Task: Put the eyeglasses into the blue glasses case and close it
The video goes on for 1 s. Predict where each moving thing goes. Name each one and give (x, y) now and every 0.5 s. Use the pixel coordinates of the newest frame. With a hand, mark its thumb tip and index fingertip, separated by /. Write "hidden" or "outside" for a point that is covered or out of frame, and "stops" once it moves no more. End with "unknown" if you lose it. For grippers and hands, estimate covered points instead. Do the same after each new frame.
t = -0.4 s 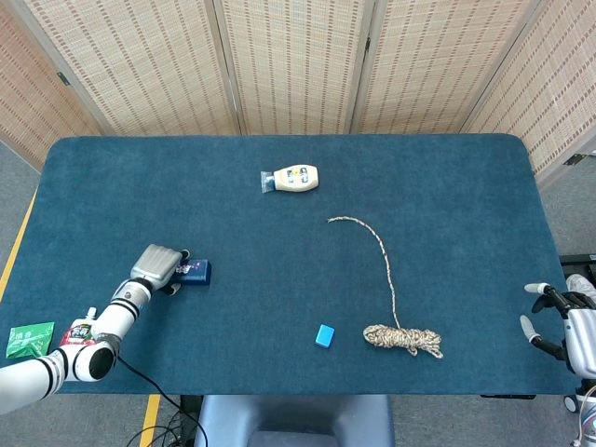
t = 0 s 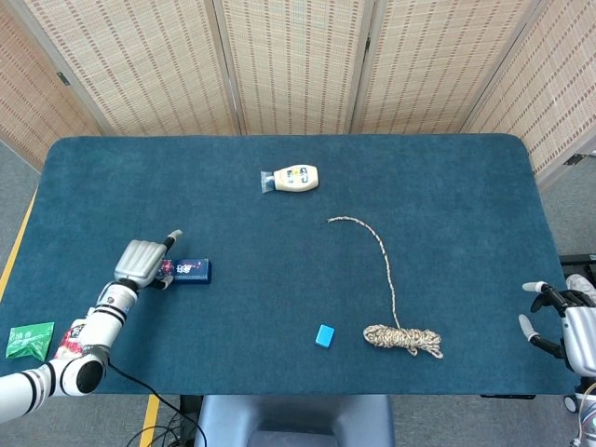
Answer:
left robot hand: (171, 277)/(180, 232) (132, 272)/(128, 230) (100, 305)/(91, 264)

